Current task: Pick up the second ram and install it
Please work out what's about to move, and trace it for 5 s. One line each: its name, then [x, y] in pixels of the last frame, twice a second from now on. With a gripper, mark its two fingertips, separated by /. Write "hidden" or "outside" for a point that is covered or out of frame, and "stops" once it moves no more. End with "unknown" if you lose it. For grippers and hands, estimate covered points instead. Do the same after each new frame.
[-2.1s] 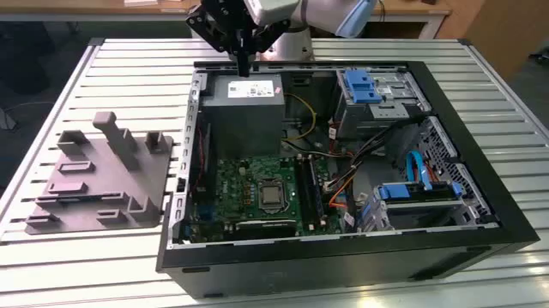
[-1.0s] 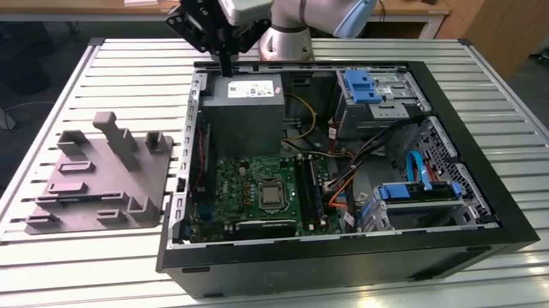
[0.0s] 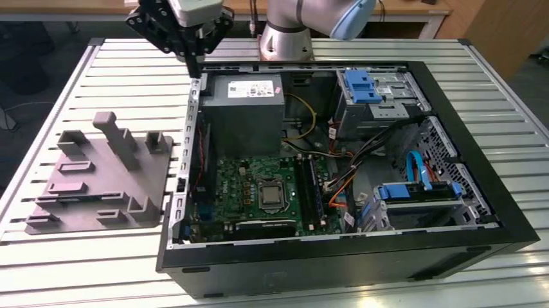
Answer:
gripper: [197, 81]/[197, 81] [184, 82]/[183, 82] [173, 83]/[172, 83] [161, 83]/[160, 83] [154, 85]/[153, 85] [150, 86]/[149, 86] [149, 87]/[148, 87] stops

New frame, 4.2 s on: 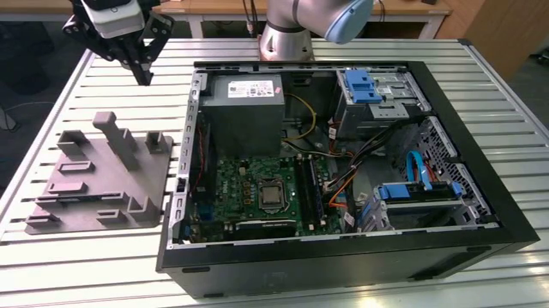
gripper: [148, 89]/[148, 89] [148, 90]/[147, 90] [145, 91]/[144, 91] [137, 95]/[137, 95] [130, 98]/[129, 98] [126, 99]/[125, 99] [123, 100]/[123, 100] [121, 101]/[121, 101] [120, 102]/[119, 102] stops

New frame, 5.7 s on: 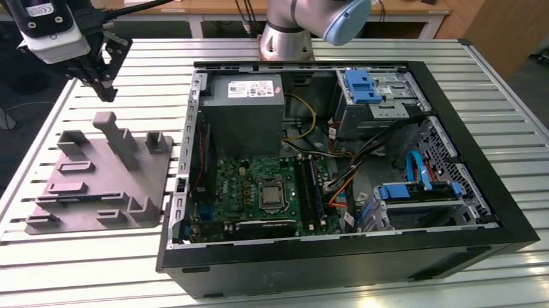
gripper: [113, 105]/[113, 105] [110, 107]/[110, 107] [108, 108]/[107, 108] [105, 110]/[105, 110] [103, 111]/[102, 111] [100, 113]/[99, 113] [96, 115]/[95, 115] [93, 117]/[93, 117] [91, 118]/[91, 118] stops

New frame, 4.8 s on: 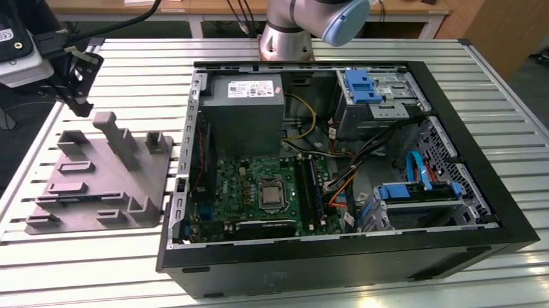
gripper: [89, 120]/[89, 120] [88, 122]/[88, 122] [89, 125]/[89, 125] [90, 129]/[90, 129] [81, 135]/[80, 135] [76, 143]/[76, 143] [74, 149]/[73, 149] [73, 154]/[72, 154] [71, 162]/[70, 162] [71, 170]/[71, 170] [74, 173]/[74, 173]

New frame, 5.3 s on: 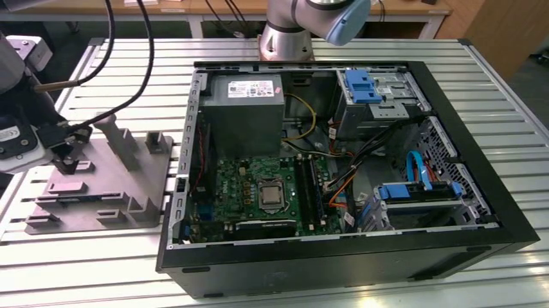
gripper: [76, 175]/[75, 175] [77, 179]/[76, 179] [75, 183]/[75, 183] [76, 188]/[76, 188] [79, 191]/[78, 191] stops

